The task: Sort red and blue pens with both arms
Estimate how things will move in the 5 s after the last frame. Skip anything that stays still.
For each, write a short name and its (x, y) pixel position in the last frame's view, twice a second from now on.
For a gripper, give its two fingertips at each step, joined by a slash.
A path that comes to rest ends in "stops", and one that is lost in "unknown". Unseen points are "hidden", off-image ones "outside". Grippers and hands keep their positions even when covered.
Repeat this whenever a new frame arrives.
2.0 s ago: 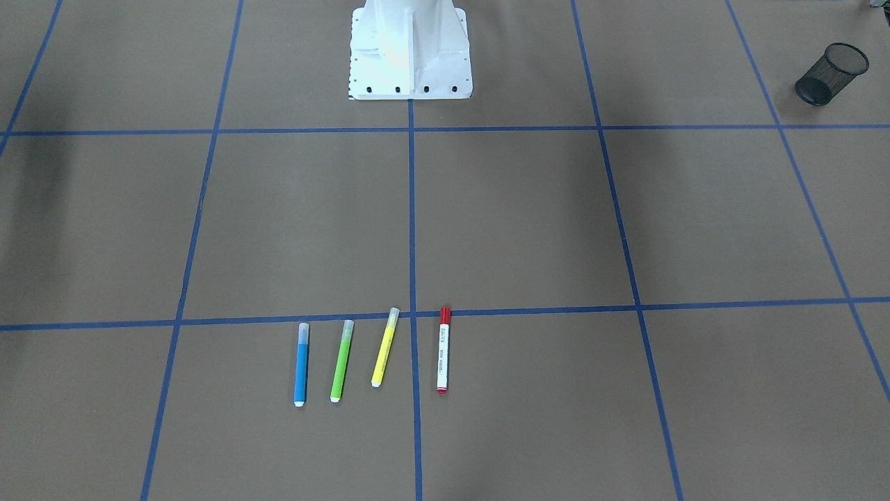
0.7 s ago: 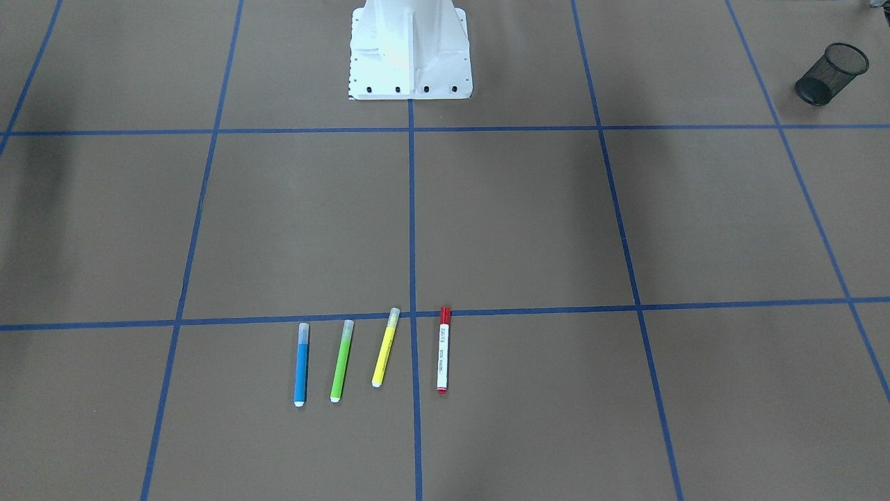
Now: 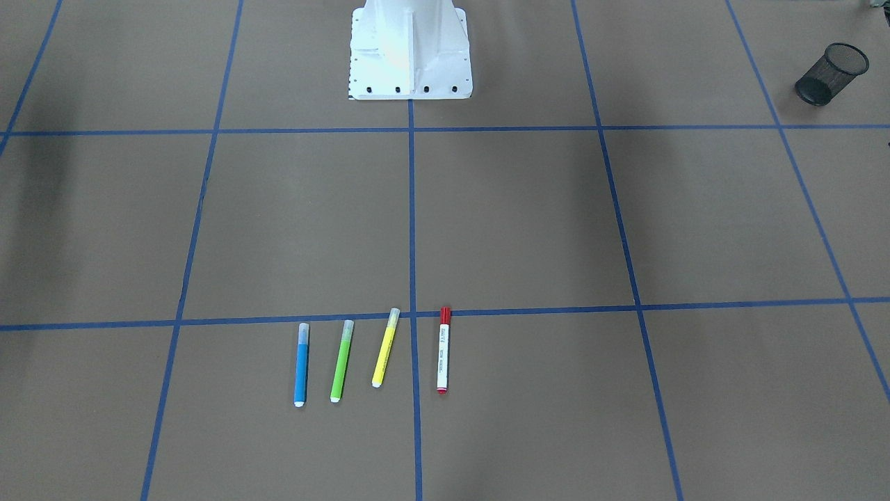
red and white marker: (444, 349) (444, 349) (444, 349) (444, 349) (444, 349) (444, 349) (444, 349) (444, 349) (481, 340) (519, 331) (556, 321)
robot's left gripper: outside/(877, 157) (847, 198)/(797, 186) (712, 237)/(663, 225) (585, 267)/(535, 258) (515, 316)/(464, 305) (472, 328)/(425, 318) (458, 335)/(421, 326) (451, 334)/(424, 328) (443, 332)/(433, 330) (449, 323)/(439, 322) (553, 296)/(544, 295)

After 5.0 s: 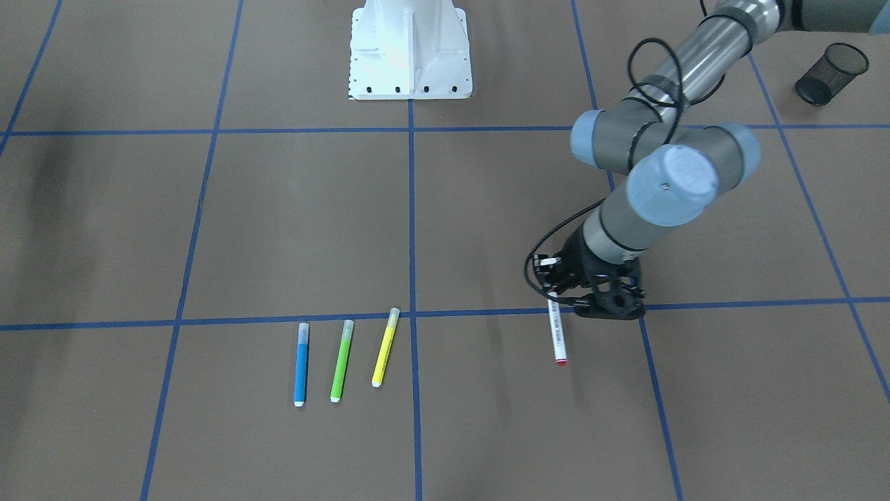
red and white marker: (556, 321) hidden hidden hidden hidden hidden (885, 39) (874, 33) (863, 27) (852, 40) (841, 56)
robot's left gripper: (552, 296)/(542, 295) (706, 282)/(698, 283) (847, 225)/(839, 227) outside outside (884, 68)/(878, 71) (859, 21)/(854, 24) (845, 8)/(841, 11) (841, 12)/(837, 16) (840, 23)/(836, 27) (839, 31)/(835, 36)

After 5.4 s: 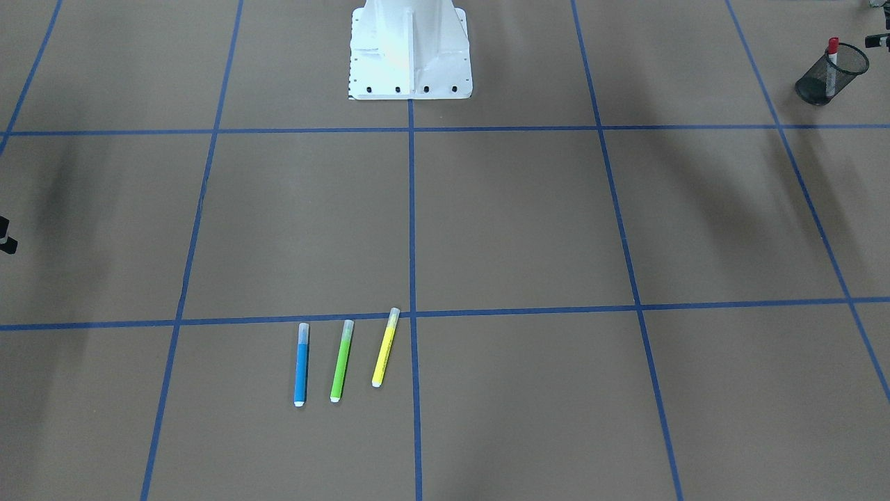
blue pen: (300, 365) (300, 365) (300, 365) (300, 365) (300, 365) (300, 365) (300, 365) (256, 367) (201, 371) (150, 374) hidden
robot's left gripper: (859, 45)/(843, 58) outside/(885, 105) outside outside outside outside stops
robot's right gripper: outside (28, 261)/outside (134, 275)/(76, 286) (239, 289)/(184, 295) (286, 320)/(236, 321) (305, 342)/(259, 340) (307, 345)/(274, 344) (299, 347)/(288, 346) (272, 351)/(262, 350) (128, 348)/(118, 347) outside

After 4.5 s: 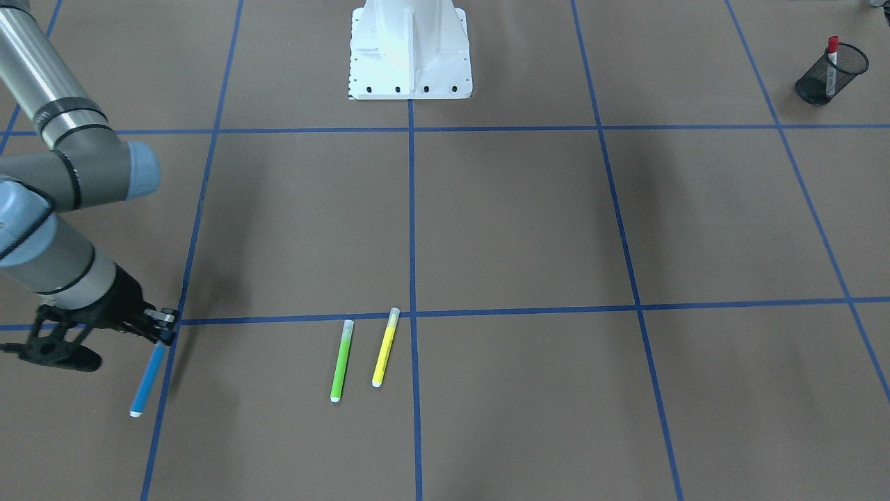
robot's right gripper: (143, 349)/(133, 348) outside outside outside outside outside outside outside outside outside outside

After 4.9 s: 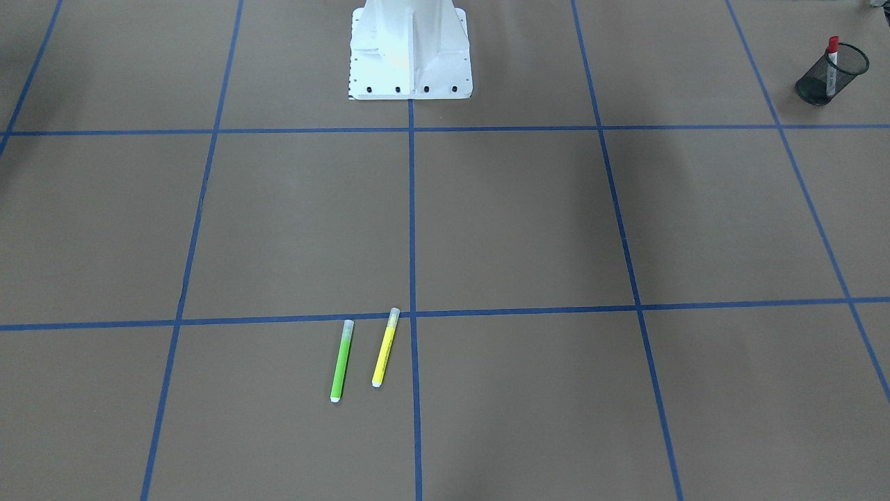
robot's left gripper: outside outside outside outside outside outside outside outside outside outside/(887, 144) outside/(888, 140)

